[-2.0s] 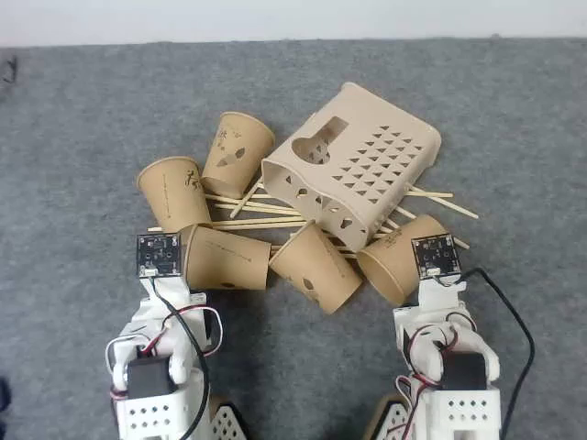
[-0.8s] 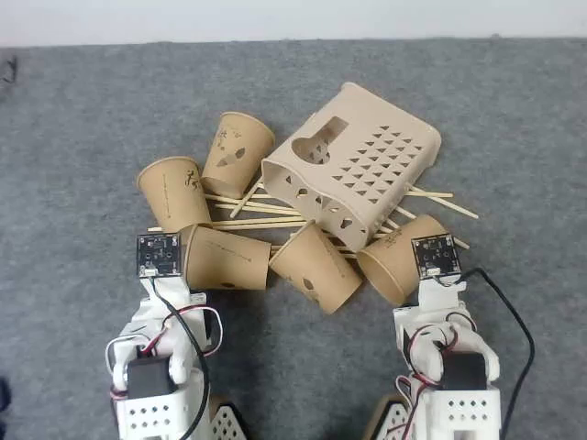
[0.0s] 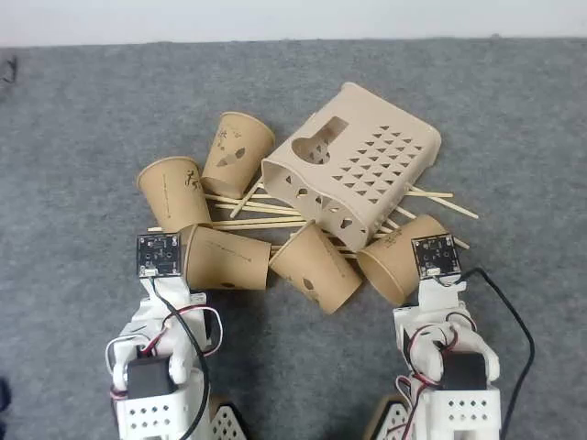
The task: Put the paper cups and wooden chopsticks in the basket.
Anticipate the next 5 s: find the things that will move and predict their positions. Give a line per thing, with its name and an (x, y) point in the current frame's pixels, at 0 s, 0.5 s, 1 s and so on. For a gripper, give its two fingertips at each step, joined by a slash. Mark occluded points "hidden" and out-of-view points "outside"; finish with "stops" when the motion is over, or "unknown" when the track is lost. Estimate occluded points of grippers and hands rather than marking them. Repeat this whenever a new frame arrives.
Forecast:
brown paper cup: (404, 258) (404, 258) (404, 258) (394, 249) (393, 251) (406, 258) stops
left gripper: (176, 266)/(185, 266) (176, 266)/(185, 266) (174, 249)/(183, 249) (168, 243)/(177, 242) (150, 243)/(160, 241) (114, 244)/(123, 240) stops
right gripper: (417, 280)/(427, 279) (417, 280)/(427, 279) (417, 280)/(427, 279) (421, 260)/(430, 258) (424, 255)/(435, 250) (431, 203)/(464, 186) (420, 174)/(452, 155) (355, 174)/(383, 154) (291, 174)/(313, 152) (292, 179)/(312, 155) (301, 176)/(320, 154)

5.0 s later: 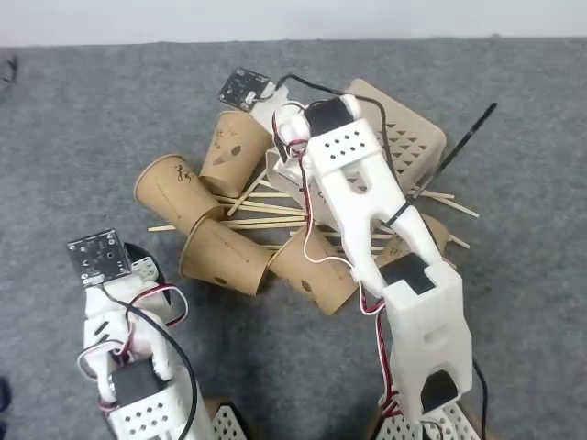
beige perforated plastic basket: (356, 160) (360, 165) (354, 158) (480, 134) (549, 169) (557, 208) (555, 209) (568, 216) (554, 218) (507, 209) (506, 205)
brown paper cup: (406, 259) (411, 261) (423, 267) stops
right gripper: (301, 176)/(320, 154) (314, 180)/(323, 170) (336, 149)/(345, 141) (497, 116)/(506, 113) (580, 147)/(585, 145) outside (571, 187)/(581, 184) outside (573, 203)/(584, 202) (517, 190)/(527, 186) (501, 180)/(513, 173)

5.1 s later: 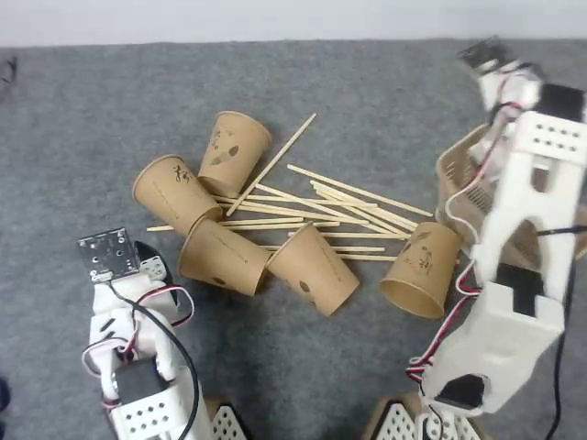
beige perforated plastic basket: (509, 204) (512, 204) (515, 204) (517, 203) (516, 203) (503, 193) (482, 167) (478, 158) stops
right gripper: (501, 179)/(514, 170) outside outside outside (552, 189)/(572, 181) (539, 176)/(549, 171) (508, 148)/(519, 144) (486, 166)/(501, 160) (466, 211)/(489, 200) (446, 255)/(476, 240) (441, 278)/(474, 254)

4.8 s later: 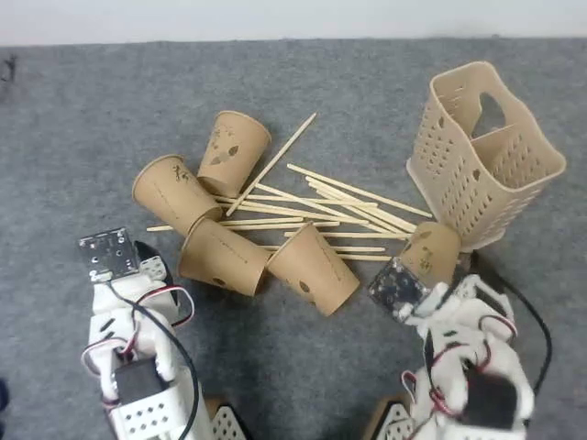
brown paper cup: (421, 269) (421, 265) (422, 264) (422, 264) (422, 264) (426, 263) (430, 269) (432, 276) (428, 223) (438, 118) (480, 81)
right gripper: (442, 277)/(475, 250) (438, 279)/(473, 259) (424, 279)/(452, 258) (415, 277)/(441, 251) (413, 275)/(437, 247) (422, 275)/(437, 258) (429, 280)/(440, 269) (435, 286)/(443, 278) (436, 230)/(445, 223) (462, 124)/(471, 122) (502, 92)/(512, 93)

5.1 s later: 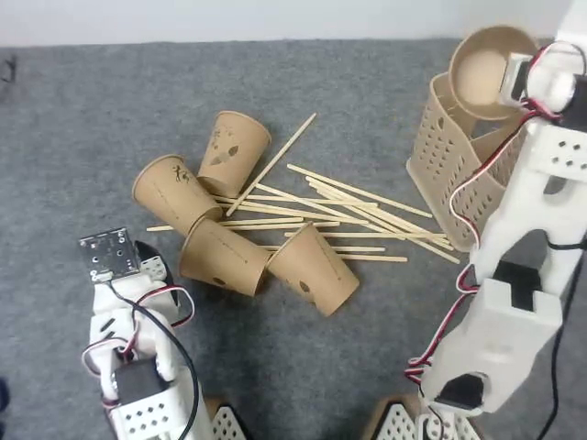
brown paper cup: (490, 78) (472, 98) (471, 110) stops
brown paper cup: (314, 269) (314, 269) (314, 269) (314, 269) (314, 269) (314, 269) (314, 269) (314, 269) (317, 271) (325, 276) (353, 287)
left gripper: (127, 243)/(136, 240) (127, 243)/(136, 240) (127, 243)/(136, 240) (127, 243)/(143, 237) (132, 237)/(166, 227) (159, 221)/(198, 218) (237, 221)/(276, 230) (260, 224)/(293, 229) (278, 231)/(303, 235) (290, 245)/(303, 250) (327, 272)/(335, 277)
right gripper: (510, 90)/(521, 92) (493, 104)/(504, 106) (475, 106)/(501, 110) (477, 118)/(506, 122) (434, 194)/(463, 194) (408, 245)/(435, 243) (426, 249)/(453, 249) (426, 249)/(453, 249) (426, 250)/(453, 250) (426, 251)/(452, 251) (431, 249)/(457, 250)

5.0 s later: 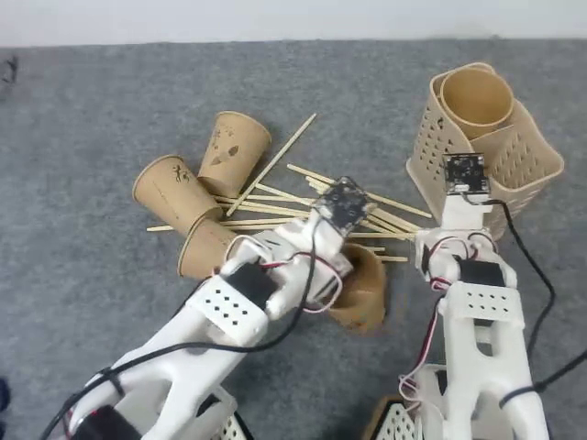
brown paper cup: (353, 287) (372, 296) (362, 294) (382, 269) (404, 191) (475, 113) (477, 108) (478, 104) stops
left gripper: (327, 272)/(335, 277) (341, 278)/(353, 283) (330, 284)/(340, 290) (361, 261)/(370, 266) (386, 183)/(393, 188) (451, 106)/(460, 111) (454, 88)/(468, 96) (456, 70)/(477, 81) (459, 52)/(486, 66) (345, 85)/(375, 97) (252, 112)/(282, 123)
right gripper: (431, 249)/(457, 250) (444, 247)/(470, 249) (444, 247)/(470, 249) (477, 240)/(497, 245) (493, 220)/(504, 220) (493, 222)/(503, 222) (492, 221)/(501, 221) (490, 221)/(500, 221) (489, 220)/(498, 220) (483, 218)/(492, 218) (482, 218)/(491, 218)

